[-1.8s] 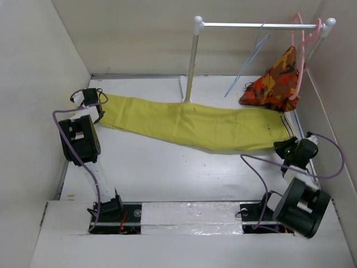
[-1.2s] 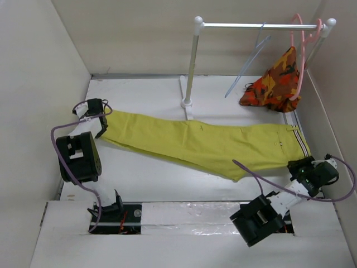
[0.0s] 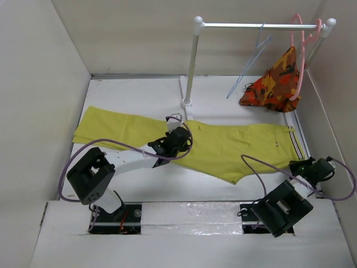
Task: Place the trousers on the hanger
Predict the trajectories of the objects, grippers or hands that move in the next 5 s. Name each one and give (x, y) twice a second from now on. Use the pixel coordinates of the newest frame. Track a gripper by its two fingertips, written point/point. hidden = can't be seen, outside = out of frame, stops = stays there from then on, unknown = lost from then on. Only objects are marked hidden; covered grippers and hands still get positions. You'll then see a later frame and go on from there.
yellow trousers: (195, 146) (193, 147) (180, 144) (167, 140) (176, 134) (178, 139) (171, 144) (148, 154) (146, 154) stops
robot's left gripper: (185, 141)/(187, 141) (193, 154)/(195, 154) (194, 160)/(195, 160) (188, 164)/(190, 163) (208, 171)/(210, 172) (179, 156)/(190, 155) (120, 139)/(125, 135) (86, 143)/(90, 138) (141, 141)/(153, 138) (151, 138)/(160, 134) (142, 139)/(150, 134)
robot's right gripper: (293, 161)/(293, 161) (291, 134)/(291, 134) (243, 133)/(243, 133) (202, 107)/(202, 107) (219, 66)/(219, 66) (212, 69)/(212, 69) (151, 83)/(151, 83) (96, 136)/(105, 127) (175, 133)/(176, 133) (200, 170)/(210, 165) (202, 175)/(202, 175)

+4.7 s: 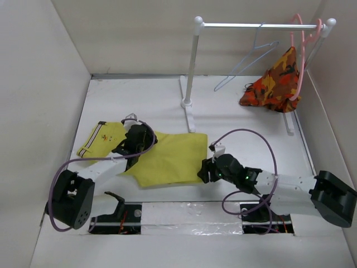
yellow trousers: (145, 155) (150, 157) (163, 160) stops
light blue wire hanger: (250, 60) (251, 61) (251, 61) (252, 62) (253, 63) (253, 63) (252, 63) (254, 63) (257, 64) (252, 80) (234, 114)
robot's left gripper: (146, 140)/(155, 136) (138, 136)/(145, 131) (141, 133)/(149, 129) (171, 130)/(172, 130) (184, 135)/(186, 136) (186, 139)/(188, 139) (180, 135)/(181, 136) (174, 134)/(176, 134) (174, 135)/(180, 136) (185, 127)/(193, 129) (213, 109)/(225, 112)
robot's right gripper: (198, 173)/(206, 169) (209, 173)/(209, 173) (222, 172)/(227, 171) (238, 125)/(238, 125) (256, 65)/(269, 64) (252, 70)/(260, 69) (256, 72)/(266, 71) (260, 75)/(260, 75) (262, 73)/(262, 73) (258, 93)/(258, 93) (239, 128)/(239, 128)

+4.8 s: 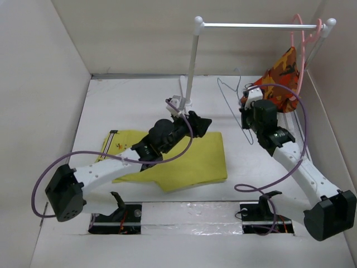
yellow trousers: (163, 160) (163, 160) (163, 160) (163, 160) (163, 160) (163, 160) (163, 160) (163, 160) (163, 160) (180, 159) (193, 157)
light blue wire hanger: (235, 106) (233, 124) (235, 126) (233, 130) (222, 147) (224, 163) (225, 165) (224, 165) (220, 155) (210, 155) (203, 154)
robot's left gripper: (200, 117)/(210, 120) (223, 105)/(235, 107) (229, 106)/(237, 107) (229, 111)/(232, 111) (222, 130)/(223, 130) (220, 143)/(222, 143) (219, 145)/(220, 144) (218, 145)/(219, 144) (210, 139)/(212, 139) (203, 140)/(205, 139) (195, 137)/(197, 136)
robot's right gripper: (243, 114)/(243, 114) (237, 133)/(237, 133) (238, 134)/(238, 134) (235, 136)/(238, 136) (239, 137)/(239, 137) (229, 152)/(236, 149) (228, 148)/(228, 148) (223, 157)/(228, 155) (222, 158)/(222, 158) (240, 149)/(240, 149) (252, 150)/(252, 150)

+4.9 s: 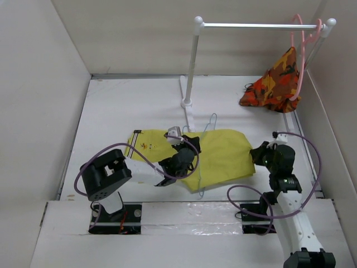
yellow trousers: (191, 157) (199, 157) (206, 156) (208, 154) (207, 150) (206, 146) (204, 145) (203, 145) (204, 141) (220, 111) (232, 94)
light blue wire hanger: (203, 154) (201, 155) (200, 156) (203, 153) (205, 147) (206, 142) (206, 137) (206, 134) (211, 127) (226, 93) (238, 74)
robot's left gripper: (196, 137)/(198, 136) (192, 140)/(194, 139) (194, 141)/(196, 141) (200, 137)/(202, 137) (205, 127)/(207, 127) (203, 124)/(205, 124) (202, 123)/(205, 123) (201, 121)/(205, 121) (188, 100)/(201, 100) (171, 116)/(180, 116) (166, 129)/(175, 129)
robot's right gripper: (251, 150)/(251, 150) (260, 145)/(260, 145) (266, 145)/(266, 145) (255, 137)/(264, 138) (204, 157)/(210, 151) (199, 150)/(202, 148) (197, 146)/(200, 144) (198, 144)/(198, 144) (207, 130)/(207, 130) (221, 84)/(221, 84) (237, 68)/(237, 68)

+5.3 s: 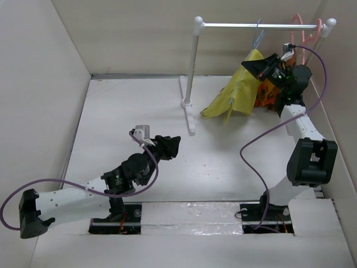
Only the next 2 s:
robot's left gripper: (170, 136)/(179, 136) (172, 137)/(182, 138) (174, 139)/(183, 139) (168, 133)/(179, 134) (158, 124)/(172, 125)
robot's right gripper: (243, 62)/(243, 62) (242, 60)/(242, 60) (245, 65)/(245, 65) (251, 60)/(256, 62) (247, 100)/(262, 94)

